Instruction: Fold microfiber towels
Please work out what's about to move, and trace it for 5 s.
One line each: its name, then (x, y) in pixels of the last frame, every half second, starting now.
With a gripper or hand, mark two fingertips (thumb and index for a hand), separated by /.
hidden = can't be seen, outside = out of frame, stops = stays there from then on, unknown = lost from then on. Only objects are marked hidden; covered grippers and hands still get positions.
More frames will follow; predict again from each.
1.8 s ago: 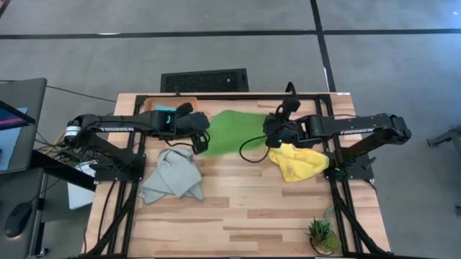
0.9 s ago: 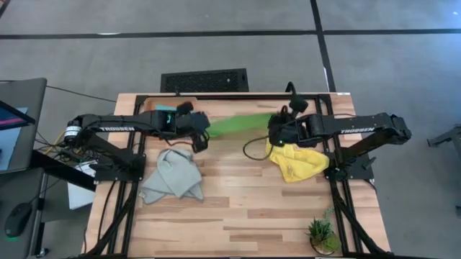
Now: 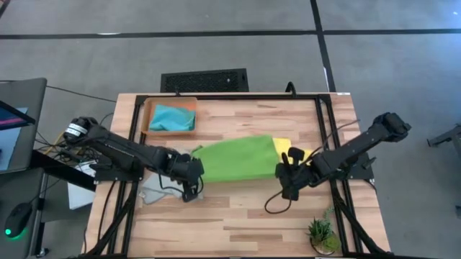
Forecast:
robot's left gripper: (198, 184)/(198, 184) (199, 179)/(199, 179) (197, 161)/(197, 161) (196, 155)/(196, 155) (195, 149)/(197, 152) (196, 156)/(197, 162) (198, 154)/(199, 160) (197, 157)/(199, 163) stops
robot's right gripper: (281, 174)/(281, 174) (280, 164)/(280, 164) (275, 144)/(275, 143) (272, 142)/(273, 141) (273, 140)/(274, 136) (272, 143)/(274, 135) (270, 157)/(269, 149) (268, 167)/(266, 160) (268, 164)/(266, 158) (265, 154)/(265, 153) (249, 146)/(249, 146)

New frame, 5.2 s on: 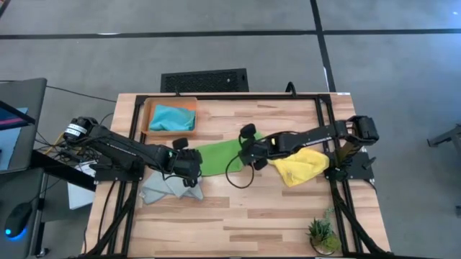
robot's left gripper: (196, 157)/(197, 164) (205, 151)/(208, 156) (223, 153)/(225, 159) (237, 154)/(240, 160) (242, 150)/(244, 156) (244, 147)/(246, 151) (244, 150)/(244, 150) (243, 152)/(243, 152) (242, 152)/(242, 152) (242, 153)/(242, 153) (240, 153)/(241, 155)
robot's right gripper: (243, 145)/(243, 145) (243, 144)/(242, 144) (242, 145)/(242, 145) (243, 144)/(243, 143) (243, 144)/(243, 143) (243, 143)/(243, 143) (246, 141)/(246, 140) (251, 148)/(250, 147) (255, 155)/(255, 149) (253, 148)/(253, 148) (249, 144)/(249, 144)

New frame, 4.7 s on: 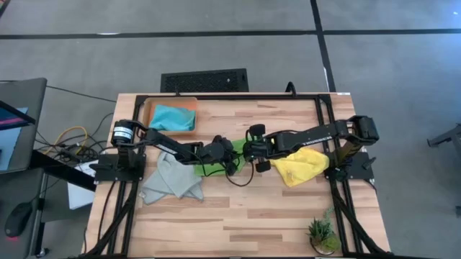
green microfiber towel: (228, 156) (225, 156) (221, 156) (219, 155) (218, 156) (215, 158) stops
robot's left gripper: (240, 154)/(240, 154) (239, 154)/(241, 158) (223, 143)/(227, 149) (212, 150)/(217, 157) (208, 150)/(213, 157) (207, 150)/(212, 157) (199, 152)/(204, 158) (197, 151)/(202, 158) stops
robot's right gripper: (252, 146)/(252, 146) (247, 142)/(247, 142) (242, 137)/(242, 137) (235, 136)/(235, 136) (226, 141)/(226, 141) (211, 143)/(211, 143) (204, 152)/(204, 152) (202, 157)/(201, 155) (205, 158)/(199, 150) (229, 160)/(224, 149) (240, 163)/(233, 154)

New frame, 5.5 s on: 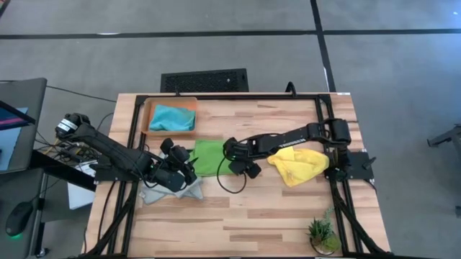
green microfiber towel: (214, 158) (214, 158) (214, 157) (212, 154) (209, 147) (206, 140) (199, 129) (188, 114) (177, 103) (170, 100) (172, 100)
robot's left gripper: (193, 151)/(198, 157) (193, 151)/(198, 157) (193, 151)/(198, 157) (193, 151)/(198, 157) (193, 151)/(198, 158) (185, 145)/(190, 151) (172, 137)/(178, 142) (166, 131)/(173, 137) (163, 129)/(169, 135) stops
robot's right gripper: (238, 166)/(230, 157) (234, 164)/(227, 156) (231, 163)/(225, 156) (228, 159)/(227, 158) (218, 149)/(218, 149) (212, 134)/(212, 134) (200, 113)/(200, 113) (187, 96)/(187, 95) (172, 92)/(172, 92) stops

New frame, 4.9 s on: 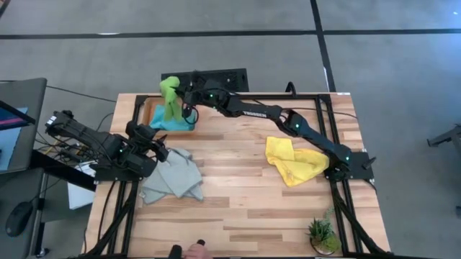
green microfiber towel: (171, 99) (173, 104) (182, 105) (191, 105) (198, 107) (200, 112) (196, 117) (194, 116) (193, 115) stops
human hand: (182, 253)/(199, 245) (183, 254)/(202, 246) (193, 254)/(216, 249) (203, 255)/(231, 252) outside outside outside outside outside outside outside
robot's left gripper: (161, 129)/(167, 134) (161, 129)/(167, 134) (161, 129)/(167, 134) (161, 129)/(167, 134) (160, 129)/(167, 134) (162, 123)/(169, 128) (171, 129)/(177, 136) (173, 129)/(177, 135) (172, 122)/(180, 131) (178, 116)/(187, 125) (185, 115)/(194, 123)
robot's right gripper: (171, 89)/(171, 88) (172, 94)/(172, 93) (177, 92)/(177, 92) (191, 92)/(191, 92) (202, 89)/(202, 89) (201, 96)/(201, 96) (197, 104)/(197, 103) (193, 103)/(193, 102) stops

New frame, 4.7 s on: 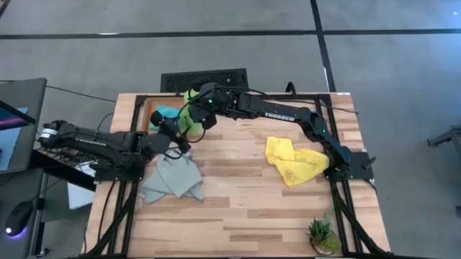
green microfiber towel: (192, 112) (192, 112) (192, 112) (194, 113) (196, 113) (198, 114) (203, 114) (208, 113) (204, 113) (201, 114) (200, 114)
robot's left gripper: (183, 116)/(191, 125) (186, 113)/(195, 121) (189, 112)/(197, 120) (190, 114)/(190, 114) (187, 115)/(187, 115) (200, 118)/(200, 118) (201, 117)/(201, 117) (209, 114)/(209, 114) (204, 115)/(204, 115) (198, 116)/(198, 116) (191, 117)/(191, 117)
robot's right gripper: (190, 100)/(190, 100) (190, 100)/(190, 100) (190, 100)/(190, 100) (190, 100)/(190, 100) (192, 101)/(192, 100) (196, 101)/(196, 100) (199, 99)/(199, 98) (204, 94)/(204, 94) (200, 100)/(200, 99) (198, 101)/(197, 101) (198, 100)/(197, 98)

